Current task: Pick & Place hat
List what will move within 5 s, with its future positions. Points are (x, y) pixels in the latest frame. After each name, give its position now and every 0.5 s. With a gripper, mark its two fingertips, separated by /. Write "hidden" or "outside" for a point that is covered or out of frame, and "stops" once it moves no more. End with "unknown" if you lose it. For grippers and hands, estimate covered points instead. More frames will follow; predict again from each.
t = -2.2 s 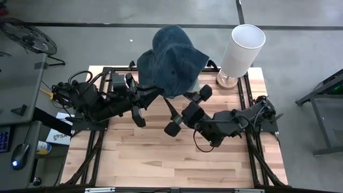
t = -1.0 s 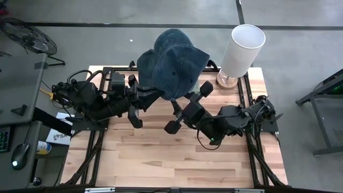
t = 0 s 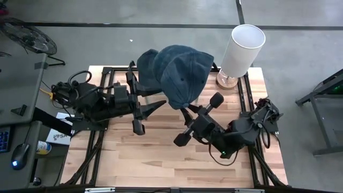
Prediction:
blue baseball cap: (182, 74) (162, 90) (159, 114) (170, 128) (177, 136) (180, 139) (181, 138) (181, 139) stops
robot's left gripper: (164, 89)/(166, 100) (153, 82)/(155, 93) (146, 88)/(147, 99) (148, 101)/(149, 110) (150, 109)/(149, 118) (164, 122)/(162, 130) (177, 133)/(174, 140) (182, 133)/(179, 139) (184, 135)/(180, 141) (186, 135)/(182, 140) (184, 137)/(184, 138)
robot's right gripper: (177, 99)/(178, 99) (164, 109)/(164, 108) (161, 130)/(161, 130) (181, 140)/(181, 140) (187, 145)/(187, 145) stops

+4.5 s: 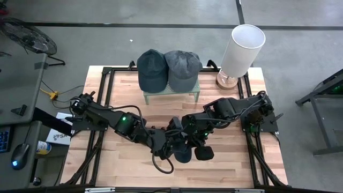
blue baseball cap: (181, 140) (181, 141) (182, 143) (175, 132) (168, 118) (162, 102) (157, 86) (152, 73) stops
robot's left gripper: (186, 135)/(182, 140) (184, 137)/(184, 138) (183, 132)/(183, 132) (175, 120)/(174, 120) (164, 107)/(164, 108) (155, 90)/(155, 91) (144, 69)/(144, 70) (140, 57)/(140, 58) (140, 55)/(141, 56) (145, 56)/(145, 56) (151, 54)/(151, 54)
robot's right gripper: (188, 148)/(188, 147) (188, 148)/(188, 147) (188, 148)/(187, 147) (192, 145)/(192, 139) (195, 128)/(196, 121) (196, 118)/(197, 111) (195, 116)/(197, 109) (195, 113)/(197, 106) (194, 110)/(197, 103) (194, 108)/(197, 101) (194, 106)/(197, 100)

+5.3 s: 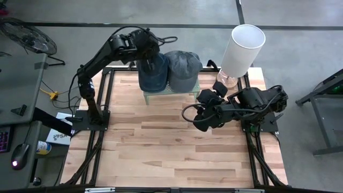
robot's left gripper: (150, 50)/(150, 51) (150, 49)/(150, 50) (154, 54)/(155, 55) (156, 52)/(158, 56) (156, 47)/(159, 54) (144, 48)/(147, 56) (128, 66)/(130, 73) (129, 89)/(129, 94) (133, 92)/(134, 97) (136, 94)/(137, 99) (137, 99)/(138, 103)
robot's right gripper: (194, 105)/(197, 99) (193, 103)/(197, 97) (193, 103)/(197, 97) (193, 103)/(197, 97) (193, 104)/(197, 98) (193, 98)/(197, 91) (200, 99)/(205, 94) (205, 103)/(205, 99) (212, 104)/(211, 100) (210, 109)/(211, 106) (211, 110)/(211, 107)

